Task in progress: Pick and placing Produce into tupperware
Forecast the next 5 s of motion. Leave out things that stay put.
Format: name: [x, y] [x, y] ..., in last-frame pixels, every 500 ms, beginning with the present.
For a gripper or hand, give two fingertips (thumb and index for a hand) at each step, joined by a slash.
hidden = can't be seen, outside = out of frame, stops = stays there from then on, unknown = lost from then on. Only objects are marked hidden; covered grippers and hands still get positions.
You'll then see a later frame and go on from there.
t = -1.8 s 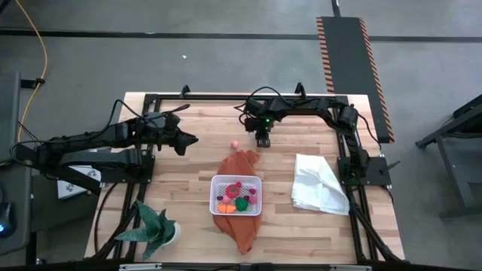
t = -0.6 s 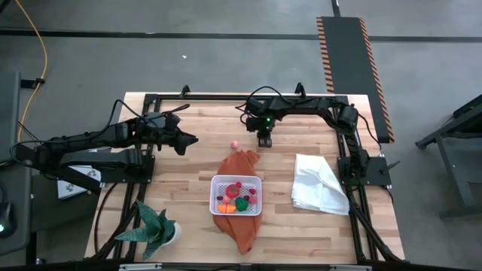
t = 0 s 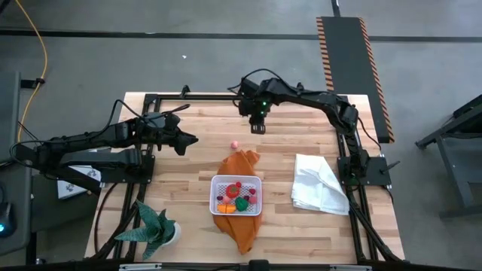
dark purple berry: hidden hidden hidden [251, 109] [269, 110] [287, 111] [272, 145] [257, 178] hidden hidden hidden
robot's left gripper: [196, 137]/[198, 139] [196, 137]/[198, 139] [196, 137]/[198, 139] [196, 137]/[198, 139] [196, 137]/[198, 139] [196, 137]/[198, 138] [196, 139]/[198, 140] [197, 144]/[198, 145] [196, 147]/[197, 149] stops
robot's right gripper: [252, 125]/[252, 122] [251, 120]/[251, 116] [246, 116]/[247, 113] [250, 111]/[250, 107] [266, 100]/[266, 95] [287, 111]/[285, 106] [266, 154]/[265, 150] [257, 181]/[256, 177] [250, 195]/[250, 191] [246, 197]/[246, 193] [244, 199]/[246, 191]

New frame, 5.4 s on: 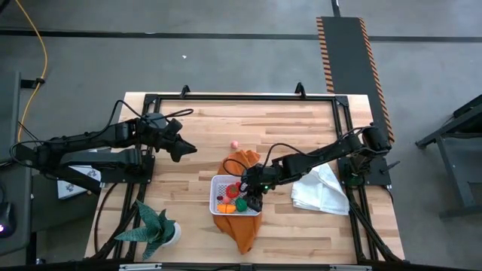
robot's left gripper: [195, 148]/[197, 150] [196, 147]/[198, 149] [204, 133]/[203, 138] [203, 124]/[204, 129] [218, 117]/[219, 122] [218, 110]/[219, 116] [226, 114]/[228, 126] [234, 122]/[234, 136] [234, 128]/[232, 140] [236, 134]/[233, 145] [235, 136]/[231, 147]
robot's right gripper: [243, 198]/[245, 191] [236, 191]/[237, 184] [248, 165]/[249, 158] [280, 123]/[285, 116] [295, 106]/[296, 105] [300, 103]/[300, 103] [300, 103]/[300, 102] [300, 105]/[300, 105] [301, 107]/[301, 107] stops

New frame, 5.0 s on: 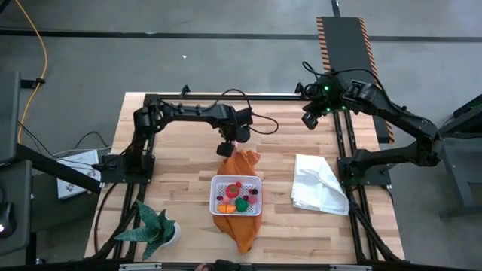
robot's left gripper: [235, 136]/[231, 147] [236, 137]/[233, 148] [237, 138]/[233, 149] [235, 140]/[232, 151] [236, 141]/[233, 151] [235, 142]/[233, 150] [234, 144]/[233, 148] [236, 138]/[235, 143] [237, 128]/[237, 133] [234, 125]/[233, 130] [224, 118]/[224, 124]

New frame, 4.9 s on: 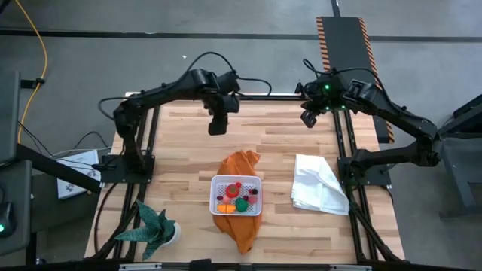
small pink peach: hidden [212, 117] [196, 126] [205, 145] [215, 164] [227, 176] [231, 183] [231, 187] [230, 193] [229, 198] [230, 199]
robot's left gripper: [227, 119]/[226, 125] [216, 112]/[215, 119] [195, 123]/[195, 130] [209, 148]/[209, 153] [217, 164]/[218, 170] [228, 175]/[230, 181] [230, 182]/[232, 187] [230, 186]/[233, 191] [230, 192]/[232, 198] [229, 198]/[232, 203] [229, 200]/[232, 205]

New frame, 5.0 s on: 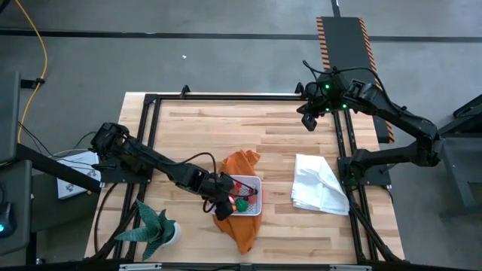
robot's left gripper: [229, 200]/[232, 205] [233, 201]/[235, 206] [233, 199]/[238, 210] [239, 188]/[241, 196] [224, 144]/[224, 145] [153, 108]/[153, 108] [159, 134]/[159, 134] [164, 141]/[164, 141] [171, 149]/[171, 149] [179, 151]/[179, 151] [186, 154]/[186, 154]
robot's right gripper: [297, 111]/[297, 111] [297, 111]/[297, 111] [297, 111]/[297, 111] [297, 111]/[297, 111] [295, 122]/[295, 122] [311, 110]/[311, 110] [312, 117]/[312, 117] [293, 143]/[293, 143] [301, 152]/[301, 152] stops

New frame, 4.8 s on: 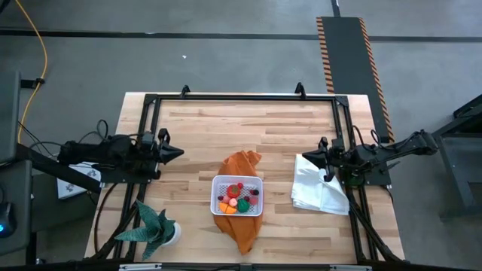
passerby's left hand: outside outside outside outside outside outside [432, 157]/[428, 163] [397, 84]/[392, 91] [371, 21]/[363, 27] outside outside
robot's left gripper: [184, 152]/[184, 152] [190, 157]/[190, 157] [190, 162]/[190, 162] stops

